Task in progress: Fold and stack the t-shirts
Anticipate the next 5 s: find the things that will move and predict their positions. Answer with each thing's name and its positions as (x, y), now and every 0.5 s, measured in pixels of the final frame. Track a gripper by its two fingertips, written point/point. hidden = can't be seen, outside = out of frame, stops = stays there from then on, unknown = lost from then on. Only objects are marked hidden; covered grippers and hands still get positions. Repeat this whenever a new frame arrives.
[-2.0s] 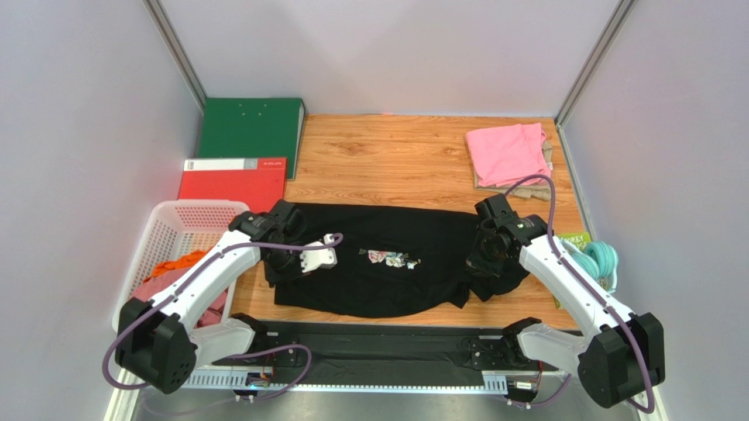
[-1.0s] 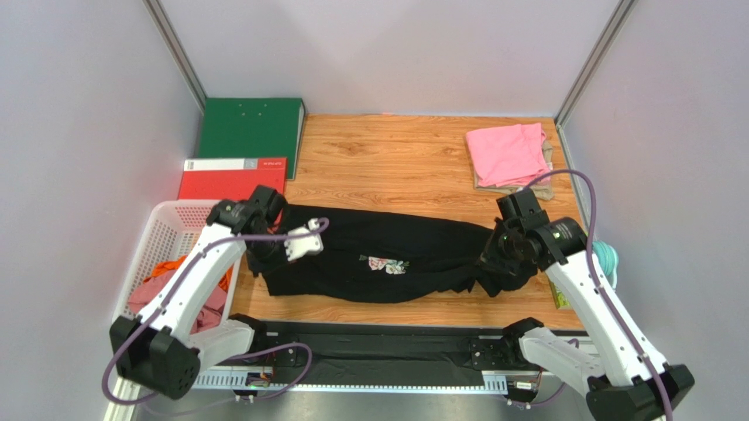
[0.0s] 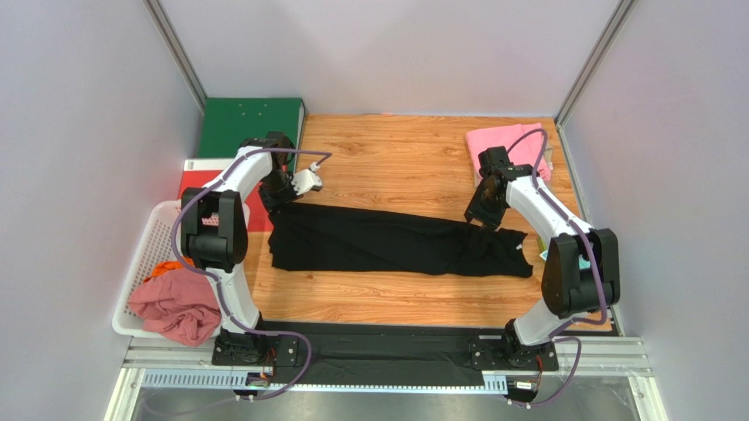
black t-shirt: (391, 241) (389, 241) (389, 241) (389, 241) (389, 241) (381, 240) (376, 240) (376, 240) (376, 240) (380, 242) (381, 243)
robot's left gripper: (273, 215)/(273, 215) (262, 182)/(275, 209) (280, 227)/(289, 253) (279, 217)/(290, 242) (274, 228)/(284, 253) (268, 226)/(277, 253) (258, 225)/(266, 252) (259, 228)/(266, 255) stops
robot's right gripper: (470, 223)/(481, 228) (473, 187)/(501, 199) (454, 240)/(486, 254) (451, 241)/(482, 255) (469, 232)/(497, 249) (485, 214)/(511, 233) (484, 190)/(512, 209) (455, 245)/(486, 262) (451, 232)/(480, 248) (469, 251)/(498, 269) (476, 225)/(506, 244)

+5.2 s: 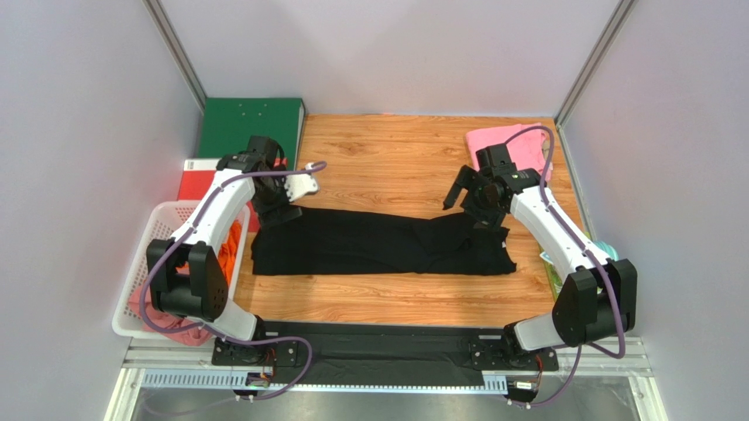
black t-shirt: (382, 243) (382, 243) (382, 243) (379, 246) (376, 240) (360, 235) (350, 230) (350, 224) (352, 220) (353, 222) (360, 229)
robot's left gripper: (265, 199)/(274, 227) (286, 212)/(294, 238) (291, 209)/(299, 232) (287, 224)/(293, 249) (298, 232)/(302, 258) (302, 234)/(305, 261) (298, 220)/(302, 247) (278, 229)/(285, 255) (288, 238)/(292, 263) (294, 243)/(295, 270) (314, 257)/(312, 284)
robot's right gripper: (447, 209)/(477, 226) (441, 236)/(469, 253) (447, 245)/(476, 263) (453, 247)/(483, 263) (450, 226)/(479, 239) (423, 212)/(452, 222) (406, 205)/(435, 213) (423, 162)/(449, 175) (425, 151)/(452, 164) (390, 164)/(415, 178) (395, 170)/(418, 185)

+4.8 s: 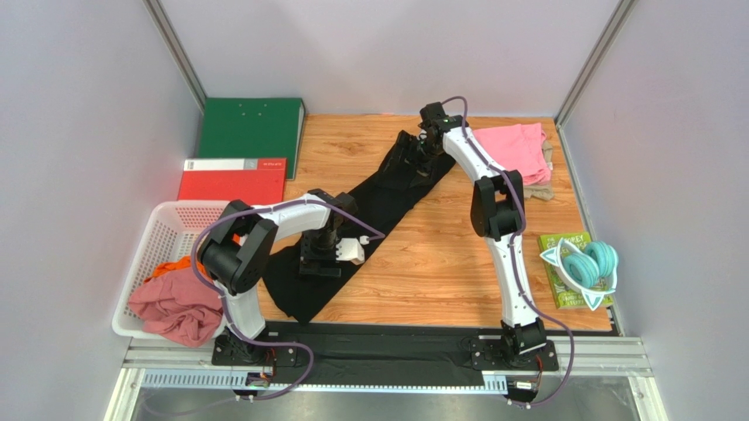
black t-shirt: (356, 227) (369, 232) (379, 232) (385, 230) stops
robot's left gripper: (304, 252)/(303, 279) (331, 265)/(327, 291) (356, 273)/(351, 297) (379, 236)/(378, 266) (319, 236)/(326, 268) (320, 254)/(327, 280) (320, 263)/(332, 286) (317, 265)/(329, 287) (310, 247)/(325, 270) (302, 242)/(318, 265) (302, 243)/(317, 267)
robot's right gripper: (388, 171)/(412, 186) (402, 164)/(423, 182) (406, 152)/(422, 173) (410, 142)/(429, 161) (395, 244)/(427, 250) (401, 309)/(431, 321) (368, 317)/(395, 330) (371, 322)/(384, 328) (384, 333)/(384, 333) (367, 336)/(378, 340) (363, 329)/(392, 340)

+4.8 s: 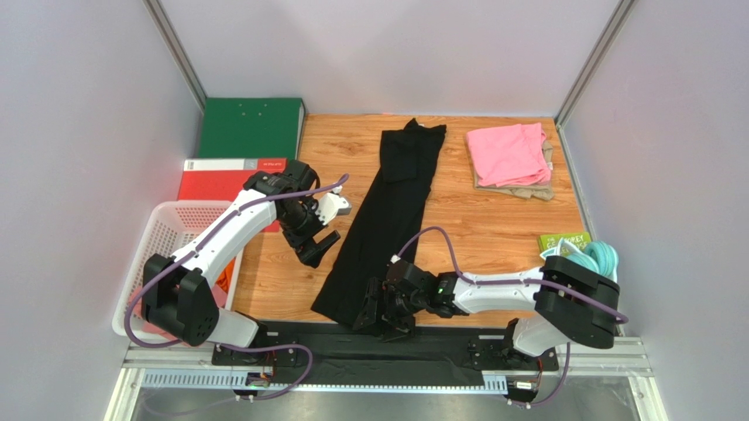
robot's left gripper: (303, 243)/(317, 266) (301, 244)/(315, 268) (302, 245)/(316, 268) (309, 279)/(319, 302) (317, 263)/(334, 280) (315, 263)/(331, 282) (322, 280)/(331, 302) (320, 286)/(326, 304) (317, 302)/(320, 311) (321, 307)/(321, 307) (326, 289)/(326, 289)
robot's right gripper: (354, 328)/(382, 339) (372, 330)/(400, 342) (371, 328)/(398, 342) (368, 327)/(396, 342) (370, 323)/(398, 336) (390, 318)/(415, 329) (385, 322)/(404, 331) (383, 324)/(397, 331) (383, 324)/(396, 330) (390, 322)/(390, 322) (395, 322)/(395, 322)

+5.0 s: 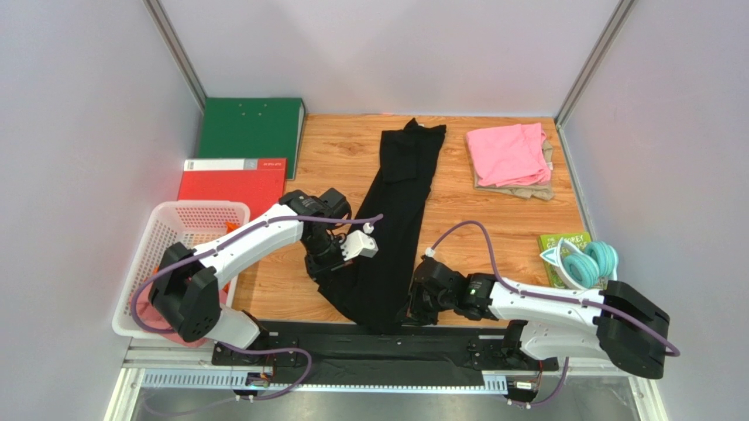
black t-shirt: (386, 229) (383, 233) (388, 219) (393, 205) (392, 201) stops
robot's left gripper: (326, 289)/(326, 289) (316, 303)/(316, 303) (342, 254)/(342, 254) (353, 221)/(353, 221) (357, 201)/(357, 201) (344, 171)/(358, 188) (318, 203)/(334, 223) (325, 212)/(340, 229) (356, 233)/(368, 248) (347, 236)/(359, 251) (342, 215)/(353, 232)
robot's right gripper: (395, 322)/(395, 322) (396, 331)/(396, 331) (409, 275)/(409, 275) (409, 235)/(409, 235) (410, 217)/(413, 219) (403, 186)/(420, 194) (389, 184)/(408, 192) (361, 209)/(377, 219) (374, 194)/(389, 204) (398, 167)/(411, 179) (377, 157)/(391, 168)

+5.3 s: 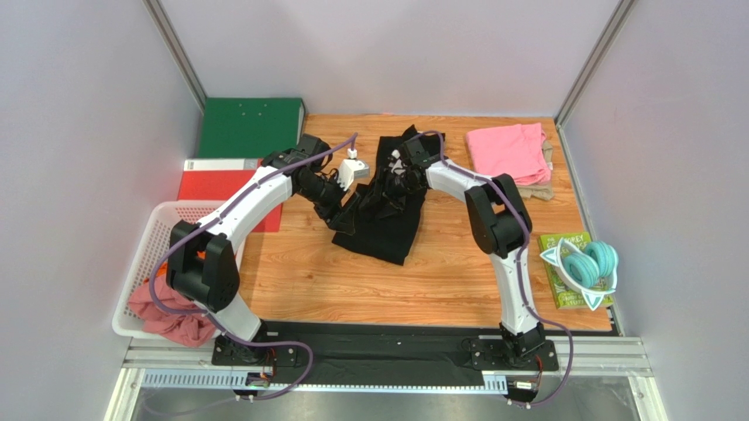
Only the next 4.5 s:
robot's left gripper: (344, 218)/(354, 232) (345, 219)/(355, 232) (334, 224)/(346, 233) (333, 230)/(345, 238) (334, 231)/(346, 238) (335, 229)/(347, 236) (333, 235)/(341, 239) (337, 236)/(349, 244) (341, 239)/(341, 239) (332, 245)/(332, 245)
robot's right gripper: (362, 206)/(376, 217) (365, 193)/(379, 204) (402, 224)/(421, 235) (389, 247)/(407, 258) (378, 245)/(392, 257) (381, 258)/(395, 270) (381, 251)/(392, 261) (390, 253)/(397, 259) (395, 254)/(395, 254) (401, 261)/(401, 261)

